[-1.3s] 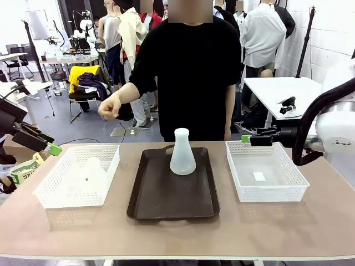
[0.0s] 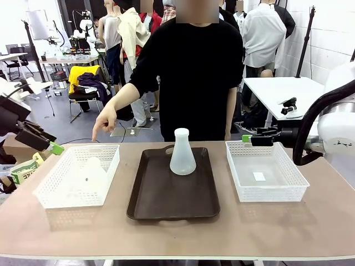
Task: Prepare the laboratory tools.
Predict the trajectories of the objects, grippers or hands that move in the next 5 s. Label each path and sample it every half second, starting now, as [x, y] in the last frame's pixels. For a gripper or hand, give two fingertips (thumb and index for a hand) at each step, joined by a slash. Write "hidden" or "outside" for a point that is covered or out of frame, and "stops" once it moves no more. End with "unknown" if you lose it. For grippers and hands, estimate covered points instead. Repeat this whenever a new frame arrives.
hand on the left: [107, 130]/[93, 140] [107, 129]/[93, 140] [107, 128]/[94, 139] [106, 127]/[94, 139] [111, 125]/[101, 135] [115, 123]/[109, 131] [132, 126]/[127, 132] [159, 136]/[155, 141] [162, 144]/[158, 149] stops
robot's left gripper: [62, 152]/[55, 141] [77, 148]/[61, 140] [82, 144]/[53, 146] [86, 141]/[58, 145] [101, 133]/[77, 144] [100, 146]/[76, 152] [105, 154]/[82, 161] [104, 158]/[81, 165] [104, 162]/[82, 168] [102, 165]/[86, 169] [99, 166]/[86, 170]

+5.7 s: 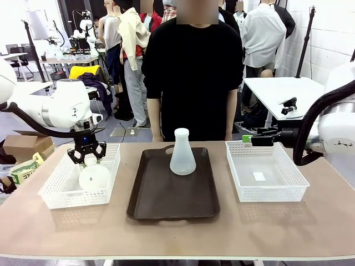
large translucent conical flask: [93, 174] [93, 174] [93, 174] [91, 173] [82, 164] [76, 157] [75, 156] [75, 154] [95, 141] [116, 130] [115, 137]
hand on the right: [225, 141]/[227, 147] [225, 141]/[227, 147] [228, 142]/[231, 147] [229, 140]/[232, 146] [235, 126]/[235, 131] [234, 119]/[232, 124] [219, 125]/[217, 134] [204, 131]/[202, 144] [201, 132]/[199, 145] stops
robot's left gripper: [99, 167]/[86, 170] [99, 167]/[86, 170] [99, 167]/[86, 170] [98, 166]/[86, 169] [92, 155]/[79, 157] [91, 143]/[77, 146] [91, 138]/[78, 142] [92, 139]/[79, 143] [115, 128]/[104, 132] [138, 108]/[135, 110] [133, 115]/[135, 114]

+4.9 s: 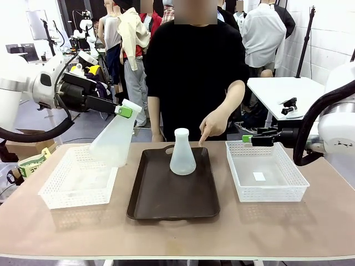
large translucent conical flask: [115, 136] [118, 140] [135, 157] [153, 159] [163, 165] [165, 175] [173, 181] [186, 183] [181, 188] stops
hand on the right: [201, 133]/[199, 146] [200, 132]/[197, 146] [200, 132]/[197, 145] [201, 132]/[199, 145] [209, 134]/[209, 145] [221, 137]/[223, 144] outside outside outside outside outside
robot's left gripper: [133, 114]/[135, 114] [137, 120]/[140, 119] [144, 141]/[153, 135] [153, 143]/[161, 134] [173, 154]/[178, 146] [174, 167]/[179, 159] [173, 168]/[178, 159] [169, 168]/[177, 155] stops

